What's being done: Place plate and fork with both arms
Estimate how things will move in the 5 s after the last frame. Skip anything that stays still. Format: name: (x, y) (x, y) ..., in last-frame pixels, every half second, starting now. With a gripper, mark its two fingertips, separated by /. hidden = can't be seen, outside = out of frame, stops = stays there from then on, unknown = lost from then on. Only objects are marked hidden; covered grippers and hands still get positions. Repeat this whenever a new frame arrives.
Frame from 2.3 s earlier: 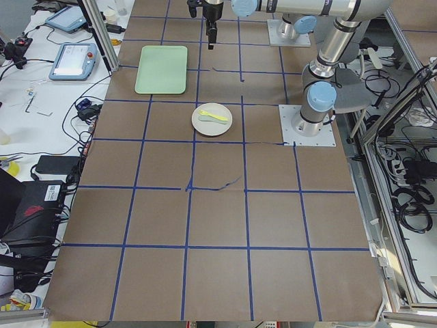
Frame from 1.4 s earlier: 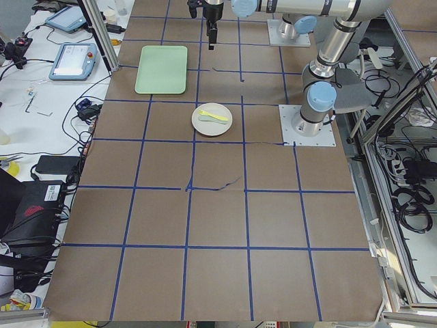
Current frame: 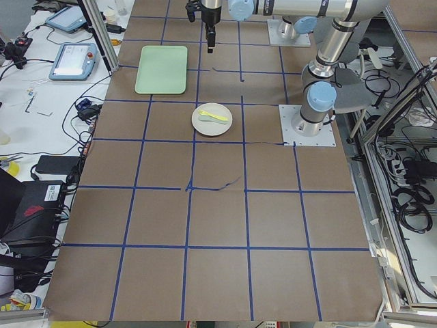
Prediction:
round white plate: (212, 119) (212, 119) (212, 119) (212, 119) (212, 119) (212, 119) (212, 119) (210, 113) (207, 106) (192, 86) (176, 67)
yellow plastic fork: (213, 115) (213, 115) (213, 115) (213, 115) (213, 115) (213, 115) (213, 115) (211, 111) (208, 104) hidden hidden
pale green spoon: (212, 120) (212, 120) (212, 120) (212, 120) (212, 120) (212, 120) (212, 120) (211, 115) (208, 108) hidden hidden
robot's left gripper: (210, 54)/(208, 41) (205, 75)/(204, 62) (205, 105)/(208, 92) (213, 116)/(215, 106) (213, 131)/(215, 121) (216, 143)/(217, 133) (215, 139)/(215, 133) (215, 136)/(215, 133) (208, 121)/(208, 121) (197, 100)/(197, 99) (180, 80)/(180, 80)

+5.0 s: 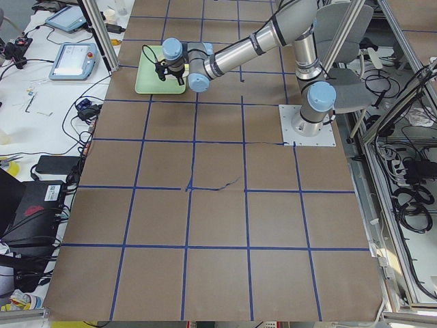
round white plate: (176, 67) (172, 67) (167, 67) stops
robot's left gripper: (180, 80)/(180, 80) (170, 78)/(170, 77) (170, 79)/(170, 79) (171, 80)/(168, 72) (173, 74)/(170, 59) (188, 60)/(185, 45) (208, 54)/(206, 41) (213, 53)/(210, 40) (213, 53)/(210, 40) (213, 55)/(210, 42) (214, 56)/(211, 44)
robot's right gripper: (217, 2)/outside (217, 2)/outside (217, 2)/outside (217, 2)/outside (217, 2)/outside (216, 2)/outside (216, 1)/outside (211, 0)/outside (197, 13)/(201, 4) (181, 41)/(184, 32) (169, 53)/(172, 45)

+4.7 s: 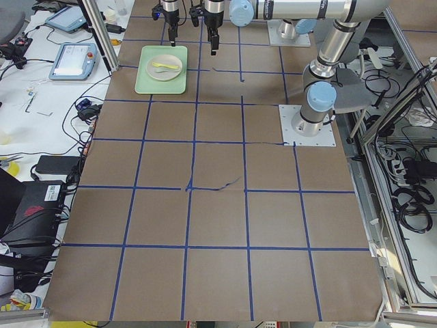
yellow plastic fork: (165, 66) (165, 66) (165, 66) (165, 66) (165, 66) (165, 66) (165, 66) (165, 66) (165, 66) (165, 62) (163, 54)
robot's right gripper: (174, 48)/(177, 39) (168, 57)/(170, 48) (169, 63)/(170, 55) (170, 65)/(171, 59) (171, 66)/(171, 61) (171, 67)/(172, 62) (172, 68)/(173, 63) (173, 69)/(173, 65) (173, 69)/(173, 66) (173, 69)/(173, 66) (171, 59)/(172, 57)

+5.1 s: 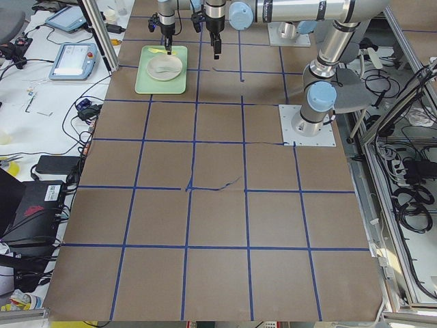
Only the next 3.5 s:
robot's right gripper: (170, 55)/(171, 53) (173, 51)/(173, 49) (174, 54)/(175, 49) (182, 41)/(183, 32) (197, 12)/(199, 2) outside outside outside

